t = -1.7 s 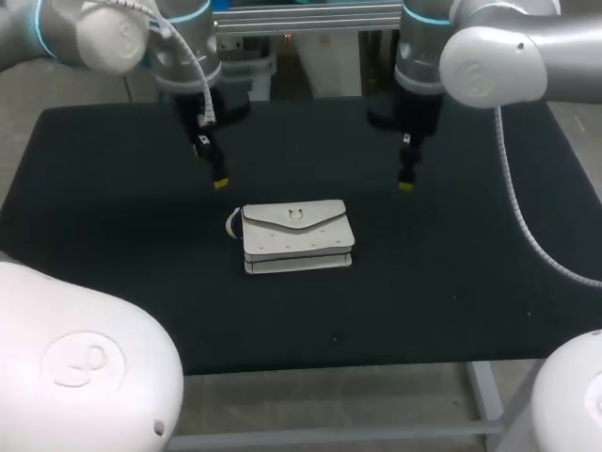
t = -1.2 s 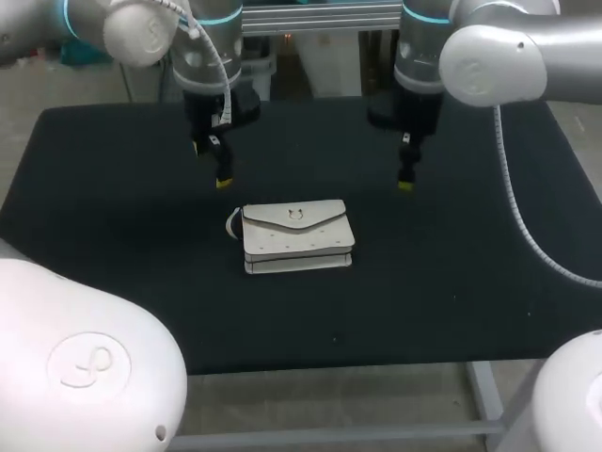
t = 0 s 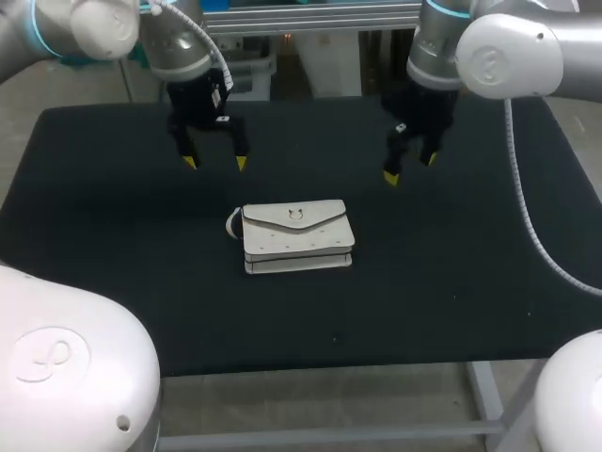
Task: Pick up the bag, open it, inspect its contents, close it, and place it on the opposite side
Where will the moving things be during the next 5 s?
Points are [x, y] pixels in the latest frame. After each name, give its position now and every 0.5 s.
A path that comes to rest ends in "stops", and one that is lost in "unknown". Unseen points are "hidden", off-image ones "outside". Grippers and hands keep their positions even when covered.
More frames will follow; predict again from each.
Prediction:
robot's left gripper: [218, 160] [215, 165] [218, 177] [221, 179] [225, 202] [230, 211] [232, 214] [237, 214] [241, 213] [246, 218] [251, 220]
robot's right gripper: [411, 167] [409, 169] [400, 178] [390, 182] [374, 200] [360, 203] [352, 208] [349, 210] [343, 210] [336, 213] [339, 214]

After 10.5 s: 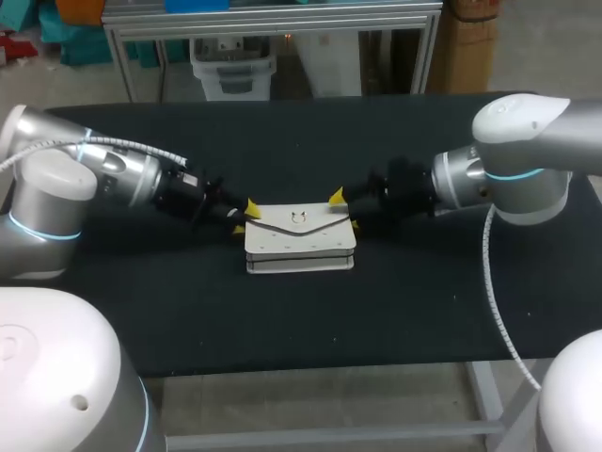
robot's left gripper: [250, 219] [251, 217] [251, 215] [252, 219] [255, 217] [255, 216] [246, 214] [243, 212] [248, 223] [260, 233] [259, 228]
robot's right gripper: [341, 214] [343, 212] [349, 210] [350, 210] [346, 212] [346, 214] [352, 211] [364, 203] [399, 187] [406, 184] [423, 175]

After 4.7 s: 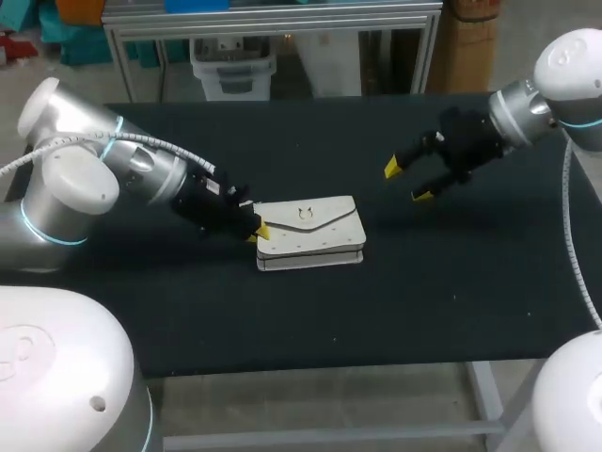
white handbag: [309, 234] [294, 223] [257, 205] [239, 197] [221, 189] [176, 169] [139, 153] [126, 149] [114, 150] [106, 150] [104, 149]
robot's left gripper: [261, 234] [251, 223] [213, 200] [195, 188] [189, 182] [131, 160] [91, 140] [79, 113] [72, 151] [59, 143] [52, 139]
robot's right gripper: [406, 184] [441, 164] [475, 146] [476, 144] [488, 138] [516, 132] [533, 120] [529, 121] [525, 123] [534, 110] [533, 109]

